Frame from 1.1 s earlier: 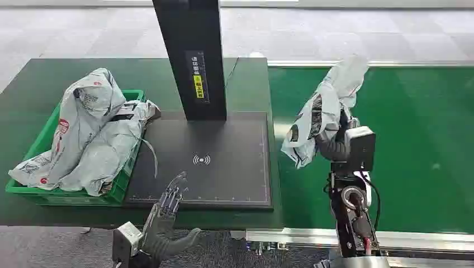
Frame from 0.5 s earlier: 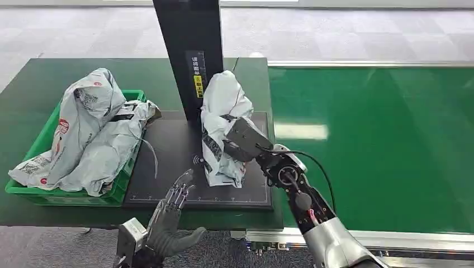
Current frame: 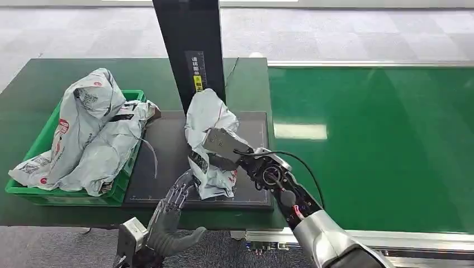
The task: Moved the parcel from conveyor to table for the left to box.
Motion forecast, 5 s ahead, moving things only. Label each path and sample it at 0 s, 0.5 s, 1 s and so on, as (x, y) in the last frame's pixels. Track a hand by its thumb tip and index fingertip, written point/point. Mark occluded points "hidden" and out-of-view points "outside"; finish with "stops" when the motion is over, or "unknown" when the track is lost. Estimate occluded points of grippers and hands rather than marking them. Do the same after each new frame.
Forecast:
white plastic parcel with red print: (212, 144) (207, 155) (207, 162) (208, 165) (208, 165) (209, 166) (210, 168) (211, 168) (205, 165) (159, 156) (73, 139)
left robot hand: (204, 228)/(192, 170) (203, 225)/(190, 167) (199, 224)/(184, 167) (194, 204)/(174, 150) (205, 181)/(188, 131) (216, 182)/(212, 140) (223, 194)/(232, 163) (226, 200)/(241, 186) (218, 190)/(224, 181) (170, 177)/(172, 163) (79, 175)/(82, 159)
right robot hand: (207, 155)/(213, 130) (197, 164)/(202, 119) (225, 161)/(241, 100) (261, 162)/(286, 104) (275, 162)/(301, 108) (281, 161)/(307, 110) (288, 161)/(315, 114) (293, 162)/(320, 116) (297, 165)/(325, 119) (302, 169)/(331, 126) (306, 172)/(335, 131)

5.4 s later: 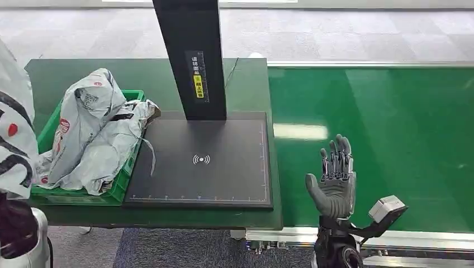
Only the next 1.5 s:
white plastic parcel with red print: (4, 126) (27, 125) (51, 125) (65, 124)
left robot hand: (6, 172)/(10, 155) (43, 157)/(45, 141) (81, 142)/(79, 127) (103, 133)/(100, 118)
right robot hand: (309, 175)/(339, 135) (306, 172)/(335, 133) (304, 170)/(331, 131) (302, 168)/(329, 130)

